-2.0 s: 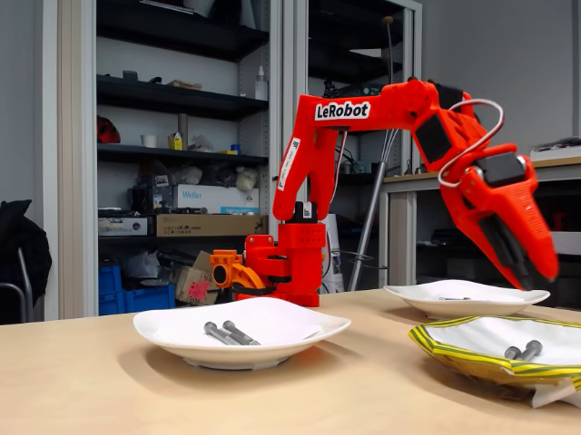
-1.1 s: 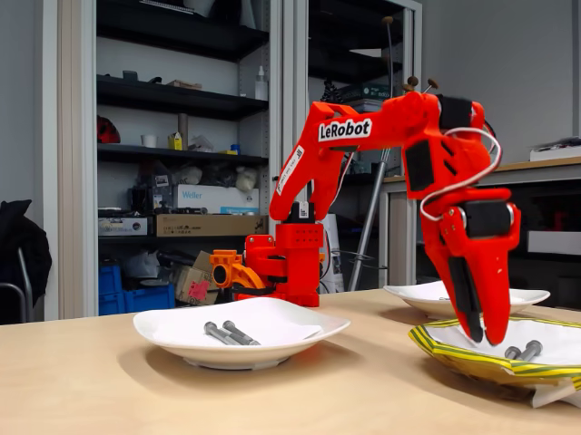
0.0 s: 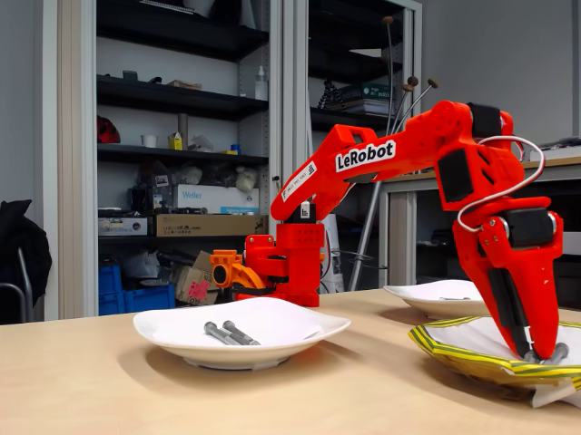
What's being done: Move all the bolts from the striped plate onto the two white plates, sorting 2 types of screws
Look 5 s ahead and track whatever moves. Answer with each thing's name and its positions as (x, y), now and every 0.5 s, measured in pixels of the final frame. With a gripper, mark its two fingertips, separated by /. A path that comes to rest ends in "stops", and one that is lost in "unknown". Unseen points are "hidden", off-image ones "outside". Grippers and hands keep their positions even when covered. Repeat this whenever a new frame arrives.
short silver bolt: (532, 361) (532, 362) (520, 362) (514, 361) (489, 338) (476, 265) (464, 290) (457, 296) stops
long silver bolt: (553, 359) (564, 359) (562, 359) (557, 359) (531, 356) (511, 351) stops
gripper: (523, 356)/(532, 357) (531, 357)/(537, 357) (516, 367)/(522, 367) (511, 372)/(512, 372) (498, 334)/(499, 334) (488, 256)/(488, 256) (479, 284)/(477, 286) (514, 272)/(516, 271) (571, 301)/outside (481, 321)/(495, 320) (509, 335)/(526, 334)

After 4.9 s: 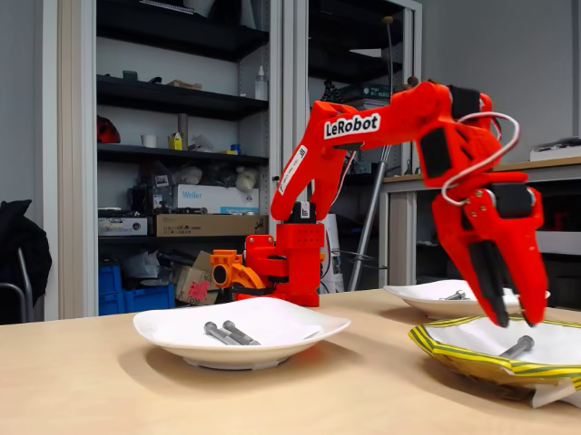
long silver bolt: (512, 352) (512, 352) (512, 354) (494, 324) (396, 275) (281, 300) (238, 312) (249, 338) stops
long silver bolt: (224, 338) (224, 338) (224, 338) (224, 338) (224, 338) (224, 338) (188, 336) (193, 337) stops
long silver bolt: (242, 336) (242, 336) (242, 336) (242, 336) (242, 336) (242, 336) (202, 336) (210, 337) stops
gripper: (502, 330)/(518, 329) (511, 341)/(526, 340) (514, 358)/(519, 359) (519, 317)/(519, 317) (423, 270)/(423, 270) (296, 283)/(296, 283) (255, 301)/(255, 301) (308, 317)/(309, 319) (412, 338)/(412, 338) (406, 285)/(406, 285) (345, 312)/(345, 312)

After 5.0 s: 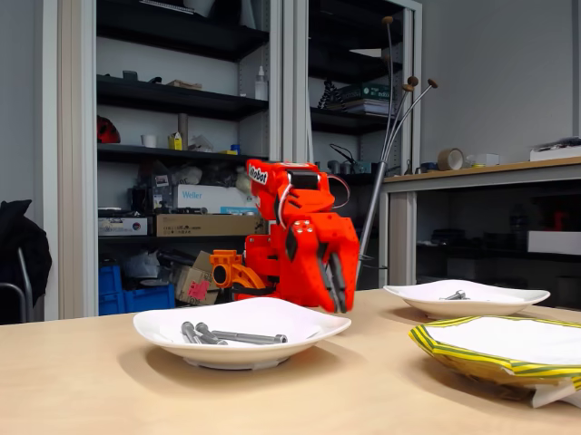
gripper: (345, 312)/(345, 312) (329, 318)/(329, 318) (326, 323)/(326, 323) stops

